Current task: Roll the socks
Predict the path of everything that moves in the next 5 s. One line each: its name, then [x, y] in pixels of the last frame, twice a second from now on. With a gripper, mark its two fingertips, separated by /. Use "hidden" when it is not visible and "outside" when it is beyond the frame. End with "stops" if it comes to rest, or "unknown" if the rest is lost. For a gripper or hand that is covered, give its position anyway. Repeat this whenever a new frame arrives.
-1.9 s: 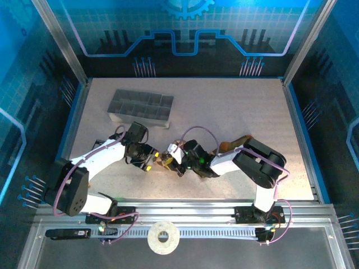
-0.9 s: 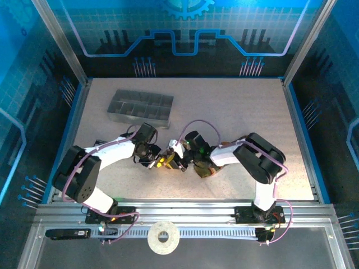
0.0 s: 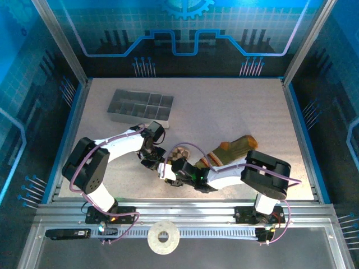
brown checkered socks: [175, 159] [172, 159] [171, 158] [172, 157] [173, 157] [176, 157] [175, 157] [174, 156] [174, 157] [174, 157] [168, 161]
robot's left gripper: [161, 169]/[162, 168] [153, 170]/[162, 159] [151, 168]/[159, 157] [160, 165]/[165, 158] [162, 163]/[163, 162] [163, 164]/[164, 163] [163, 164]/[163, 163] [153, 164]/[164, 153] [159, 163]/[168, 153] [166, 162]/[170, 158] [152, 170]/[154, 168]
robot's right gripper: [167, 175]/[169, 165] [168, 168]/[168, 168] [170, 167]/[170, 167] [171, 164]/[171, 164] [169, 164]/[170, 163] [171, 176]/[174, 163] [168, 167]/[169, 163] [171, 166]/[172, 164] [174, 165]/[175, 163] [175, 164]/[176, 163] [160, 169]/[161, 168]

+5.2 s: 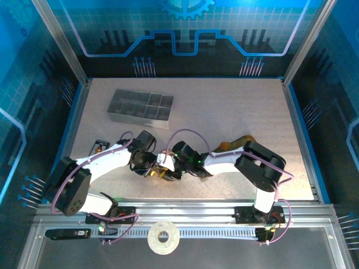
brown checkered socks: [164, 164] [164, 163] [164, 162] [164, 161] [163, 161] [165, 161] [168, 161] stops
robot's left gripper: [153, 172]/[154, 170] [154, 171]/[155, 170] [154, 171]/[156, 170] [151, 173]/[158, 165] [149, 167]/[158, 155] [155, 167]/[160, 162] [159, 166]/[160, 164] [159, 165]/[160, 164] [157, 166]/[160, 163] [148, 166]/[158, 153] [155, 166]/[163, 156]
robot's right gripper: [162, 175]/[163, 169] [165, 182]/[167, 170] [162, 175]/[164, 169] [164, 171]/[164, 170] [167, 170]/[167, 169] [167, 169]/[168, 168] [170, 176]/[174, 167] [167, 174]/[170, 161] [164, 166]/[164, 166] [166, 165]/[167, 164] [170, 163]/[170, 163]

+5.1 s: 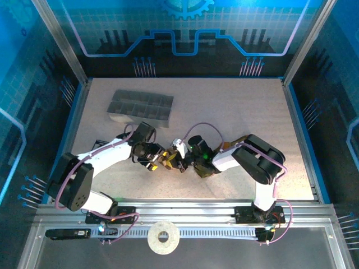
robot's left gripper: [157, 166]/[165, 156] [160, 165]/[168, 156] [166, 161]/[168, 159] [167, 160]/[169, 158] [167, 161]/[168, 160] [155, 166]/[163, 156] [152, 163]/[160, 150] [161, 169]/[170, 156] [167, 161]/[172, 155] [169, 162]/[172, 159] [169, 161]/[172, 159]
robot's right gripper: [171, 163]/[171, 162] [172, 162]/[172, 162] [174, 162]/[176, 159] [176, 174]/[181, 162] [170, 166]/[173, 158] [169, 163]/[169, 162] [170, 162]/[170, 161] [171, 160]/[172, 160] [173, 160]/[173, 160] [178, 165]/[183, 160] [177, 165]/[183, 160]

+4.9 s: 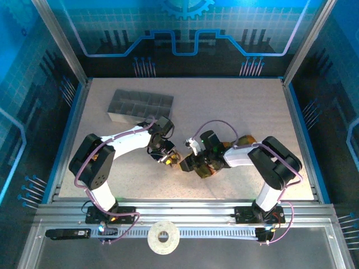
brown checkered socks: [174, 158] [173, 158] [172, 158] [171, 157] [170, 157] [169, 157] [169, 157] [169, 157] [171, 157] [169, 149] [166, 141]
robot's left gripper: [169, 161]/[172, 159] [169, 161]/[172, 159] [166, 161]/[171, 157] [156, 163]/[168, 150] [156, 166]/[168, 151] [154, 159]/[162, 142] [160, 158]/[169, 142] [161, 164]/[171, 149] [165, 164]/[171, 157] [166, 165]/[168, 161] [163, 162]/[166, 158]
robot's right gripper: [179, 166]/[185, 160] [173, 163]/[178, 159] [174, 161]/[175, 160] [172, 162]/[173, 161] [173, 162]/[174, 161] [172, 162]/[173, 161] [172, 162]/[173, 161] [172, 162]/[173, 162] [173, 162]/[173, 161] [173, 164]/[175, 161] [183, 145]/[188, 142]

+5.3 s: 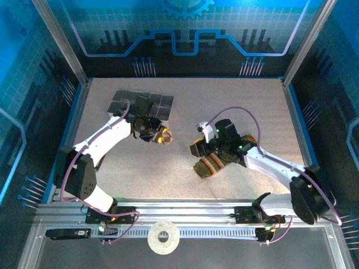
brown checkered socks: [164, 136] [164, 108] [163, 112] stops
olive green striped socks: [225, 155] [225, 155] [225, 155] [225, 155] [225, 155] [225, 155] [225, 155] [218, 154] [206, 152] [193, 150] [190, 148]
robot's left gripper: [162, 138]/[165, 134] [163, 107]/[166, 104] [159, 111]/[162, 108] [160, 113]/[164, 110] [160, 112]/[164, 110] [157, 114]/[168, 110] [154, 115]/[169, 109] [177, 113]/[184, 109] [210, 161]/[216, 160] [184, 167]/[190, 164] [176, 165]/[181, 158]
robot's right gripper: [189, 147]/[195, 143] [196, 148]/[202, 143] [198, 150]/[204, 144] [198, 149]/[205, 142] [201, 140]/[211, 130] [201, 139]/[212, 129] [201, 140]/[212, 129] [221, 130]/[233, 128] [227, 141]/[238, 144] [190, 134]/[200, 137] [181, 127]/[190, 128]

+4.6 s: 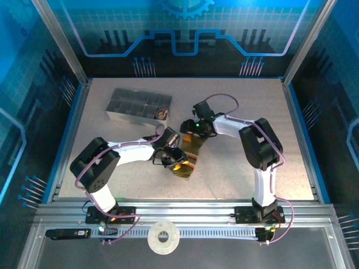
olive green striped socks: [191, 150] [189, 148] [188, 146] [186, 145] [187, 141] [187, 140] [187, 141] [187, 142] [185, 142] [183, 143] [180, 144]
robot's left gripper: [180, 166]/[186, 162] [174, 163]/[180, 156] [148, 147]/[152, 137] [142, 154]/[147, 144] [146, 155]/[150, 146] [161, 160]/[165, 154] [173, 157]/[175, 154] [173, 159]/[175, 157] [169, 159]/[170, 157] [165, 160]/[166, 157] [151, 158]/[156, 148]
robot's right gripper: [183, 131]/[192, 134] [185, 128]/[195, 126] [185, 181]/[185, 165] [179, 173]/[179, 167] [180, 164]/[180, 164] [180, 159]/[180, 159] [181, 159]/[181, 159] [183, 160]/[186, 155] [180, 173]/[180, 161] [175, 163]/[174, 160] [173, 165]/[173, 165]

